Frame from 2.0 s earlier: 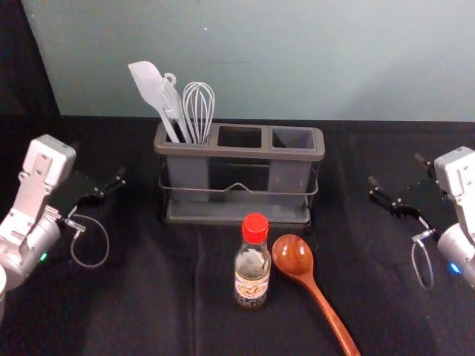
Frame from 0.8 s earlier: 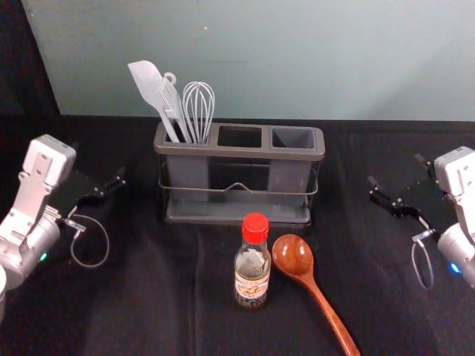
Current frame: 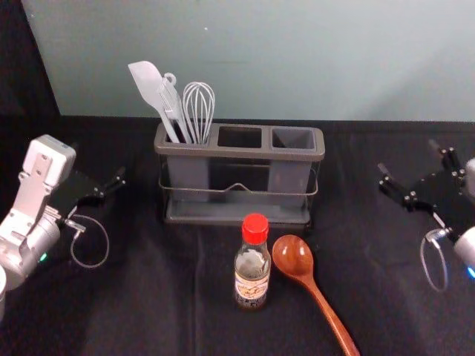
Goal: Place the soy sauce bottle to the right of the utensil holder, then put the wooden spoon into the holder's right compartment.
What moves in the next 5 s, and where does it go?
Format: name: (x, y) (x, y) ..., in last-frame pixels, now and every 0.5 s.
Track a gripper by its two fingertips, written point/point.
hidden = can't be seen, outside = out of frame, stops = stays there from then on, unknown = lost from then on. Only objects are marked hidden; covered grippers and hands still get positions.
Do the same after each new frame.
soy sauce bottle with red cap: (252, 264) (252, 264) (252, 264) (252, 264) (252, 264) (252, 264) (252, 264) (252, 264) (253, 264) (297, 242) (341, 219)
robot's right gripper: (380, 169)/(427, 146) (414, 168)/(468, 143) (376, 226)/(414, 192) (301, 265)/(330, 220) (258, 264)/(286, 220) (240, 253)/(269, 210) (241, 251)/(268, 211) (247, 240)/(262, 219) (250, 238)/(261, 222) (276, 225)/(287, 207) (367, 192)/(381, 177)

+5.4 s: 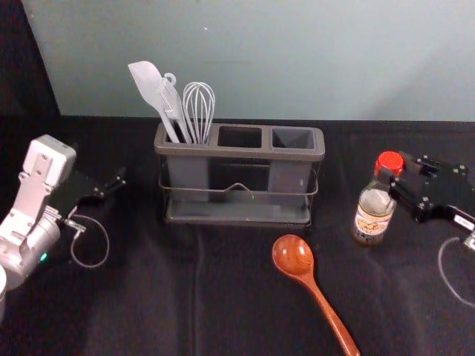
soy sauce bottle with red cap: (376, 201) (358, 179) (348, 175) (346, 176) stops
robot's right gripper: (381, 173)/(395, 161) (359, 149)/(373, 139) (349, 146)/(362, 136) (345, 146)/(358, 136) (345, 146)/(358, 137) (347, 147)/(360, 138) (339, 151)/(367, 133) (336, 154)/(372, 131) (345, 141)/(383, 115) (338, 139)/(377, 102) (294, 204)/(334, 170)

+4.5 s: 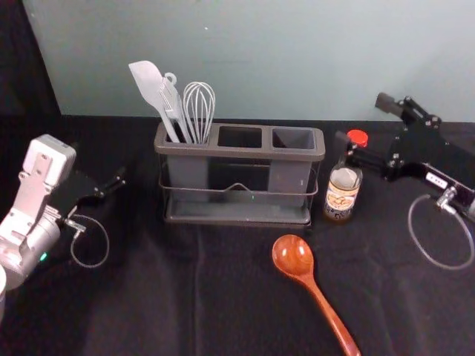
robot's right gripper: (338, 139)/(377, 102) (294, 204)/(334, 170) (277, 254)/(317, 227) (278, 267)/(317, 244) (276, 265)/(314, 244) (275, 263)/(313, 242) (270, 264)/(308, 243) (269, 262)/(305, 241) (269, 264)/(305, 242) stops

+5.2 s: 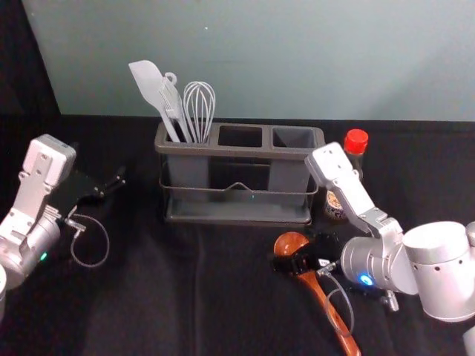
wooden spoon: (314, 286) (296, 255) (288, 205) (293, 143) (306, 65) (301, 37) (293, 46) (291, 65) (287, 98) (286, 125) (288, 142)
robot's right gripper: (272, 261)/(302, 242) (258, 230)/(288, 208) (249, 182)/(281, 151) (259, 114)/(295, 83) (280, 22)/(321, 1) outside (266, 8)/outside (265, 27)/(303, 10) (261, 62)/(297, 45) (265, 94)/(299, 77) (271, 113)/(305, 96)

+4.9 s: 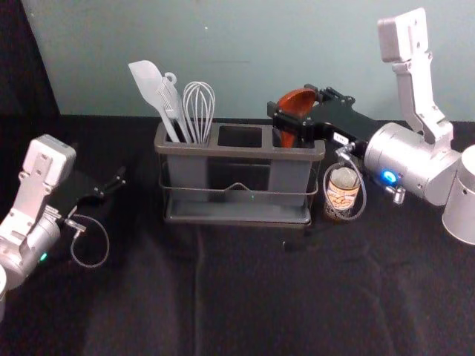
wooden spoon: (288, 141) (289, 146) (292, 146) (292, 146) (296, 144) (299, 142) stops
robot's right gripper: (270, 110)/(304, 93) (272, 116)/(306, 99) (269, 118)/(310, 97) (269, 118)/(310, 97) (278, 104)/(321, 83) (288, 97)/(335, 75) (334, 112)/(389, 92) (389, 154)/(451, 141) (370, 197)/(424, 186) (359, 212)/(409, 201) (359, 212)/(409, 202)

